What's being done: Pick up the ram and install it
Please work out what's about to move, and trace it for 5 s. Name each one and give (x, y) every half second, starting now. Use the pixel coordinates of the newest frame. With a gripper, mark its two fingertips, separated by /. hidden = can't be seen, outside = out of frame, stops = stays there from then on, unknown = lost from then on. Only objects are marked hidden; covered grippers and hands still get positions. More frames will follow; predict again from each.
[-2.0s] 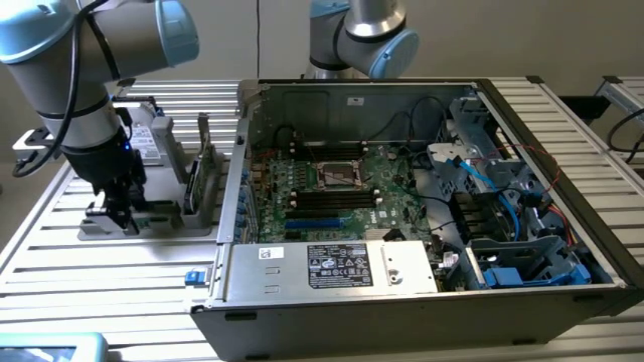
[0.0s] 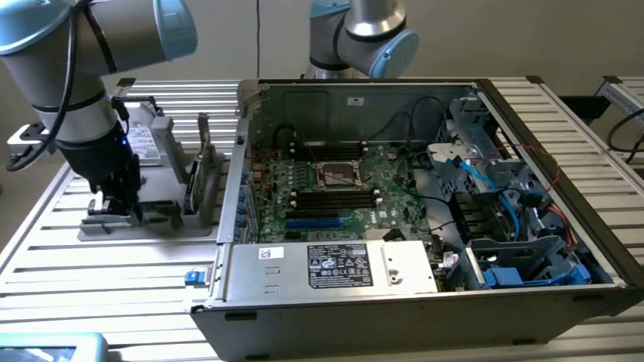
green RAM stick: (127, 220) (121, 214) (114, 207) (107, 198) (102, 189) (101, 178) (102, 166) (105, 154) (113, 140) (123, 127) (139, 120)
gripper: (135, 220)/(135, 221) (130, 213)/(130, 214) (125, 205)/(124, 206) (118, 196)/(118, 197) (113, 186)/(112, 187) (114, 175)/(113, 176) (116, 163)/(115, 164) (120, 150)/(119, 151) (128, 136)/(127, 138) (140, 122)/(139, 124) (156, 114)/(155, 115)

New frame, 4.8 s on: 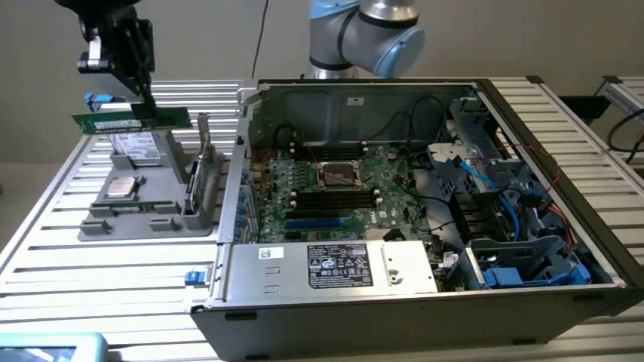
green RAM stick: (132, 121) (151, 118) (169, 116) (188, 115) (207, 114) (227, 114) (246, 113) (265, 113) (284, 113) (302, 113) (316, 113)
gripper: (149, 116)/(148, 117) (167, 112)/(167, 114) (187, 112)/(187, 113) (206, 111)/(206, 112) (225, 110)/(225, 112) (245, 110)/(245, 111) (264, 110)/(264, 111) (283, 109)/(283, 110) (301, 109)/(302, 110) (320, 109)/(320, 110) (333, 109)/(333, 110)

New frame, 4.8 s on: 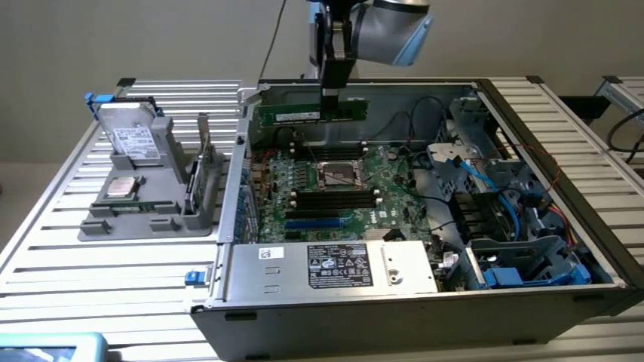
green RAM stick: (313, 113) (322, 113) (330, 113) (334, 115) (335, 115) (335, 115) (337, 116) (339, 117) (341, 118) stops
gripper: (329, 109)/(329, 111) (338, 109)/(339, 110) (345, 110)/(345, 111) (350, 112)/(350, 113) (350, 112)/(350, 113) (349, 111)/(350, 112) (349, 109)/(349, 110) (351, 111)/(351, 112) (354, 113)/(354, 114) (356, 116)/(356, 117) (357, 118)/(357, 119)

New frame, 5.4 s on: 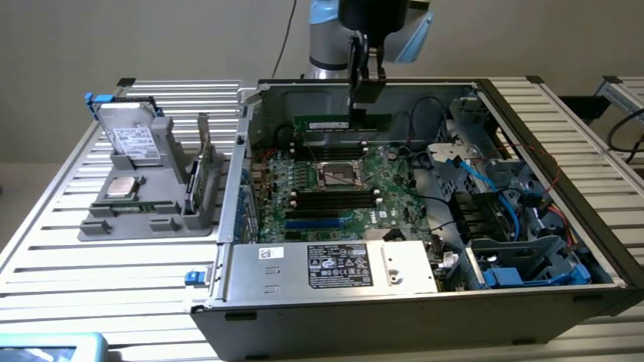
green RAM stick: (343, 124) (342, 126) (341, 129) (341, 132) (341, 135) (341, 138) (341, 141) (341, 144) (341, 145) stops
gripper: (356, 120)/(356, 121) (354, 123)/(355, 124) (353, 125)/(353, 126) (353, 128)/(353, 129) (354, 132)/(354, 133) (354, 135)/(354, 136) (353, 138)/(354, 139) (353, 140)/(354, 141) (352, 138)/(352, 139) (352, 142)/(352, 143) (352, 146)/(352, 147)

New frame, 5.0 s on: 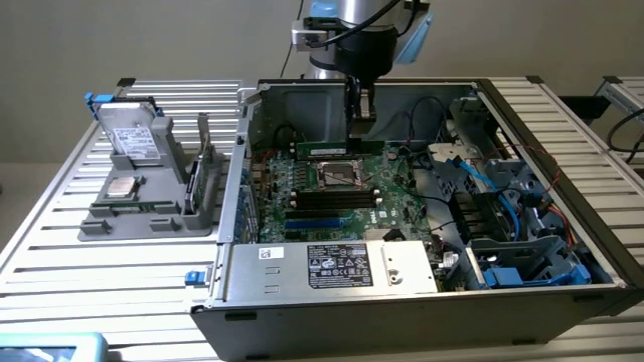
green RAM stick: (340, 149) (340, 151) (340, 153) (340, 155) (340, 159) (339, 163) (339, 167) (338, 170) (337, 173) stops
gripper: (352, 146)/(352, 147) (352, 148)/(352, 149) (352, 150)/(352, 151) (352, 153)/(353, 154) (352, 156)/(353, 157) (352, 161)/(352, 162) (351, 165)/(351, 166) (350, 168)/(350, 169) (348, 171)/(348, 172) stops

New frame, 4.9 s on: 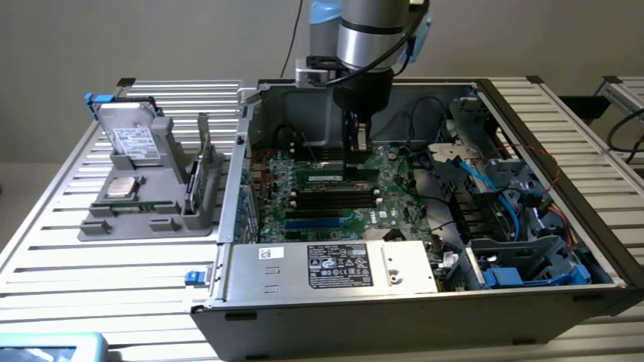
green RAM stick: (337, 176) (337, 178) (337, 180) (337, 182) (337, 184) (337, 185) stops

